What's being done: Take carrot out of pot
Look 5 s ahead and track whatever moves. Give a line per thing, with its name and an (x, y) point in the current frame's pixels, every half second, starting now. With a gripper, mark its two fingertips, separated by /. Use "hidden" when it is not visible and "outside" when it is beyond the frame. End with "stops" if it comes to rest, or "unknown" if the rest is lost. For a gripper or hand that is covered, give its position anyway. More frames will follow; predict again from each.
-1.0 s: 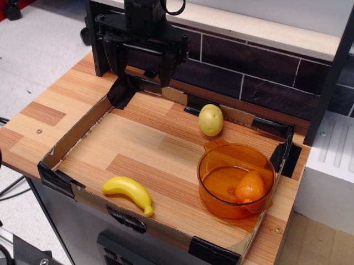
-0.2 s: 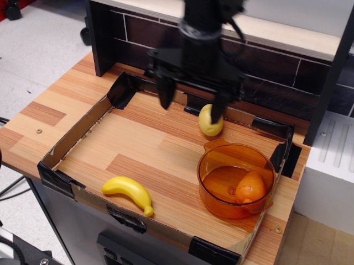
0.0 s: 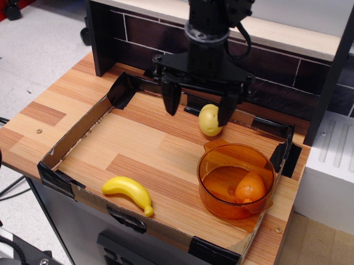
orange toy carrot: (251, 188) (251, 188) (251, 188) (249, 188) (241, 189) (236, 188) (242, 170) (206, 119) (144, 119) (142, 127) (143, 131)
black robot gripper: (171, 115)/(222, 126) (202, 150)/(255, 163) (210, 169)/(262, 182) (214, 181)/(266, 193) (210, 186)/(261, 199) (217, 190)/(256, 199) (224, 169)/(262, 178) (187, 121)/(225, 124) (128, 120)/(161, 123) (125, 129)/(158, 132) (118, 131)/(161, 135)

